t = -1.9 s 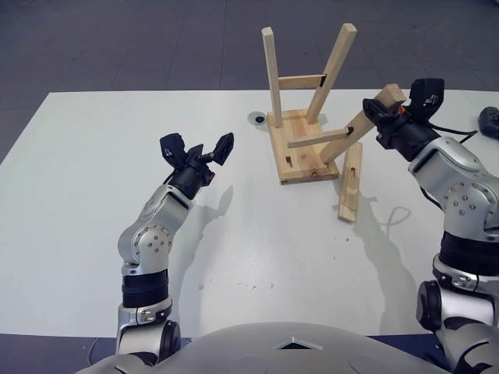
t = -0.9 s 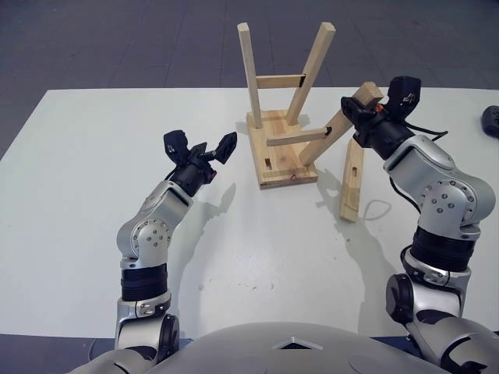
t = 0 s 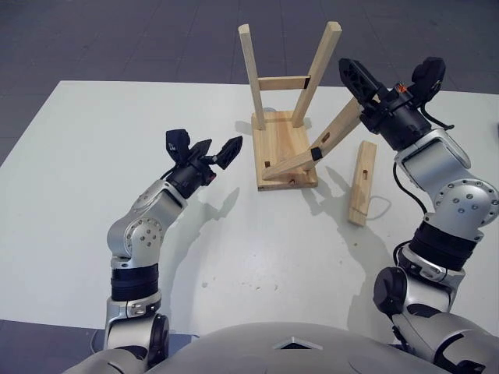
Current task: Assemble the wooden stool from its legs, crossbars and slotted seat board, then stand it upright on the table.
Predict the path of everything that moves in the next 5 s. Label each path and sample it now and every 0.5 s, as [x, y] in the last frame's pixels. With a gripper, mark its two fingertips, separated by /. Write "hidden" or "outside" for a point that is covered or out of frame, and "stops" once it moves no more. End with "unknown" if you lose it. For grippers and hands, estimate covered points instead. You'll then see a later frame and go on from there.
wooden crossbar with black tip: [292, 164] [283, 171] [278, 176] [278, 176] [278, 176] [271, 164] [263, 153] [256, 141] [266, 123] [277, 105] [287, 87]
left gripper: [211, 139]/[242, 136] [227, 142]/[243, 168] [240, 146]/[246, 185] [250, 151]/[252, 183] [260, 156]/[257, 182] [250, 153]/[250, 173] [240, 151]/[243, 165] [230, 148]/[235, 157] [236, 132]/[242, 142] [242, 116]/[248, 128] [248, 100]/[255, 113]
right gripper: [342, 59]/[365, 98] [349, 72]/[369, 105] [354, 80]/[372, 110] [355, 82]/[372, 112] [356, 83]/[372, 115] [355, 84]/[372, 116] [355, 85]/[371, 117] [355, 87]/[371, 118] [349, 67]/[364, 106] [343, 47]/[356, 94] [338, 27]/[349, 81]

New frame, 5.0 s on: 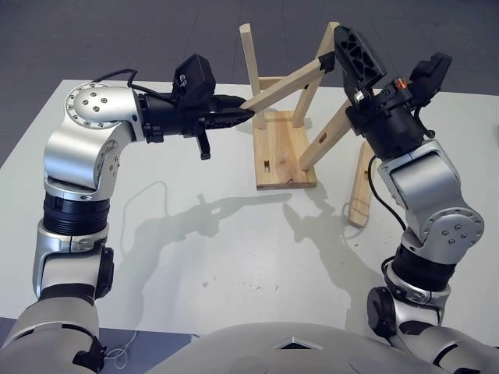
wooden crossbar with black tip: [287, 87] [289, 93] [292, 98] [285, 99] [285, 98] [285, 97] [274, 84] [267, 111] [286, 122] [297, 131] [299, 129]
left gripper: [248, 100]/[255, 113] [251, 107]/[258, 119] [254, 109]/[262, 121] [249, 107]/[258, 119] [249, 103]/[259, 115] [247, 99]/[259, 111] [239, 75]/[252, 87] [236, 104]/[246, 112] [256, 115]/[266, 122] [270, 122]/[279, 131] [274, 122]/[283, 131]
right gripper: [338, 27]/[349, 81] [307, 58]/[332, 66] [317, 67]/[325, 81] [314, 78]/[332, 77] [314, 77]/[332, 77] [314, 79]/[330, 81] [338, 59]/[329, 96] [450, 0]/[412, 43] [367, 79]/[369, 118] [370, 87]/[359, 126] [359, 103]/[356, 139]

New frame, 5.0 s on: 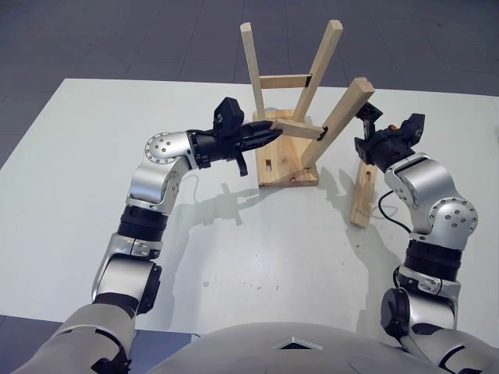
partly assembled wooden stool: [297, 117] [294, 116] [290, 116] [286, 116] stops
wooden crossbar with black tip: [299, 129] [296, 128] [292, 124] [287, 116] [285, 111] hidden hidden hidden [351, 56] [319, 48] [276, 85]
left gripper: [274, 122]/[283, 131] [271, 121]/[281, 129] [268, 117]/[278, 125] [264, 108]/[274, 116] [256, 87]/[268, 95] [244, 51]/[260, 55] [231, 15]/[251, 16] [264, 33]/[283, 38] [299, 71]/[315, 82] [269, 69]/[285, 79] [238, 95]/[251, 104]
right gripper: [359, 103]/[356, 139] [351, 108]/[352, 142] [343, 113]/[348, 145] [336, 117]/[343, 147] [347, 103]/[349, 130] [385, 60]/[370, 82] [423, 17]/[390, 34] [437, 0]/[381, 10] [436, 0]/[367, 7] [432, 0]/[378, 15] [401, 9]/[393, 65]

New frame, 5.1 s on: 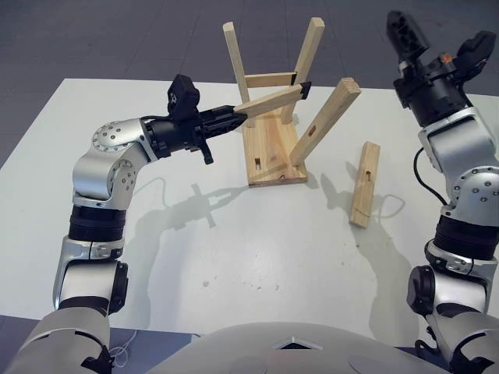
wooden crossbar with black tip: [271, 101] [279, 128] [281, 131] [281, 134] [281, 136] [281, 135] [281, 133] [281, 131] [283, 130] [287, 130] [284, 128]
left gripper: [236, 107]/[248, 116] [246, 127]/[255, 137] [249, 129]/[258, 139] [249, 131]/[259, 141] [249, 133]/[258, 143] [250, 133]/[259, 143] [252, 130]/[260, 140] [253, 128]/[261, 138] [256, 125]/[265, 136] stops
right gripper: [391, 12]/[396, 80] [380, 64]/[389, 110] [371, 71]/[382, 116] [371, 74]/[381, 118] [369, 76]/[379, 120] [361, 85]/[375, 121] [348, 98]/[371, 122] [336, 112]/[366, 123] [336, 115]/[369, 119] [344, 104]/[380, 104] [299, 131]/[334, 128]

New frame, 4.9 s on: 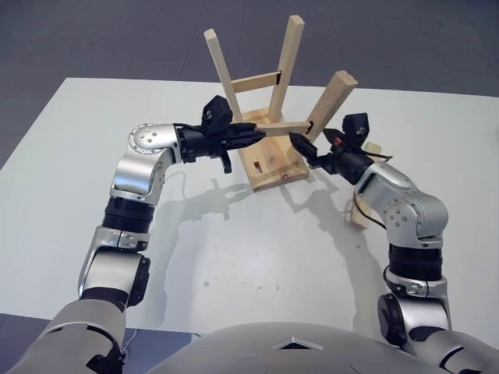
partly assembled wooden stool: [278, 115] [289, 116] [292, 113] [264, 103] [221, 102] [214, 115] stops
wooden crossbar with black tip: [283, 129] [287, 126] [286, 122] [256, 108] [191, 81] [230, 99] [219, 101] [204, 113] [225, 129] [219, 134] [221, 130]
left gripper: [257, 124]/[266, 134] [258, 122]/[268, 132] [256, 118]/[265, 128] [228, 107]/[239, 115] [176, 88]/[184, 92] [212, 104]/[222, 110] [198, 110]/[209, 116] [179, 122]/[191, 128] [194, 134]/[207, 142] [189, 138]/[202, 145] [193, 135]/[206, 142]
right gripper: [290, 133]/[324, 129] [333, 124]/[371, 122] [350, 125]/[387, 119] [310, 144]/[340, 125] [328, 123]/[367, 113] [315, 122]/[352, 112] [281, 114]/[317, 102] [288, 114]/[324, 102] [305, 117]/[342, 105] [299, 113]/[336, 100] [297, 113]/[334, 100]

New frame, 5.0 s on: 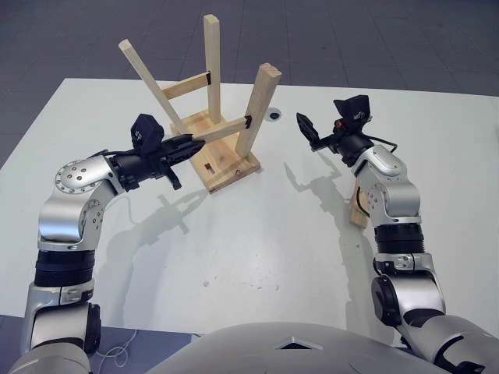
partly assembled wooden stool: [215, 115] [227, 118] [240, 121] [250, 127] [252, 132] stops
wooden crossbar with black tip: [221, 130] [235, 134] [246, 139] [257, 146] [253, 153] [255, 153] [257, 153] [255, 155] [252, 157] stops
left gripper: [193, 135]/[206, 142] [208, 137]/[219, 145] [218, 139]/[229, 148] [231, 147]/[240, 156] [226, 153]/[236, 162] [228, 152]/[238, 161] [230, 151]/[240, 161] [230, 152]/[239, 162] [230, 154]/[238, 165] stops
right gripper: [297, 113]/[334, 100] [295, 113]/[329, 100] [290, 104]/[317, 82] [311, 119]/[346, 106] [294, 134]/[319, 115] [330, 120]/[363, 110] [366, 106]/[407, 105] [349, 112]/[386, 109] [320, 123]/[350, 114] [317, 118]/[349, 112] [312, 116]/[342, 114]

